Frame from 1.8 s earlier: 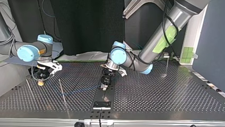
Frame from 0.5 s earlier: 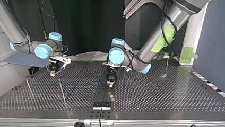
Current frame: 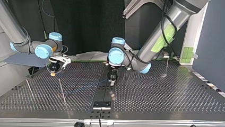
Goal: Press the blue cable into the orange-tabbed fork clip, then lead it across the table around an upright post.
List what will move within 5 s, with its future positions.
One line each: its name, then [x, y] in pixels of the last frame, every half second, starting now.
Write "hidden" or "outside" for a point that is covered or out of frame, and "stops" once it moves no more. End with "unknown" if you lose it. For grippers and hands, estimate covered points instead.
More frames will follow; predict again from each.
blue cable: [96, 84] [96, 82] [97, 80] [97, 79] [98, 79] [98, 79] [98, 79] [98, 80] [98, 81] [97, 82] [97, 86]
robot's left gripper: [111, 83] [117, 78] [124, 69] [130, 65] [133, 60] [134, 62] [135, 66] [132, 69] stops
robot's right gripper: [54, 73] [55, 73] [55, 73] [55, 72] [56, 72] [56, 72] [56, 72] [56, 72] [56, 71] [60, 63] [60, 57]

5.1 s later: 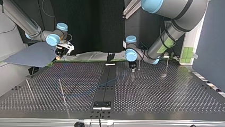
blue cable: [97, 87] [97, 87] [97, 87] [97, 85] [97, 82] [97, 80] [97, 77] [97, 73] [97, 68] stops
robot's left gripper: [133, 70] [133, 70] [133, 71] [133, 71] [133, 71] [131, 69] [127, 68] [125, 70] [118, 66] [118, 64] [112, 65]
robot's right gripper: [59, 57] [59, 54] [61, 53] [62, 53] [64, 53] stops

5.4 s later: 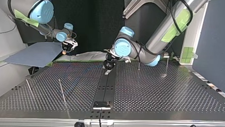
robot's left gripper: [106, 71] [90, 79] [76, 80] [72, 76] [74, 82] [62, 83] [65, 79] [65, 75] [66, 72] [69, 72] [73, 73]

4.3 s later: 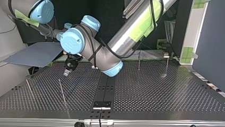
robot's left gripper: [68, 72] [70, 73] [77, 74] [79, 75] [79, 74] [77, 71] [75, 67] [75, 63] [82, 61] [86, 56] [90, 52]

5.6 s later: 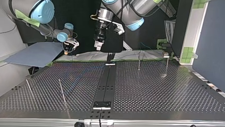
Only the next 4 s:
robot's left gripper: [97, 48] [102, 43] [106, 38] [111, 32] [119, 28] [122, 29] stops

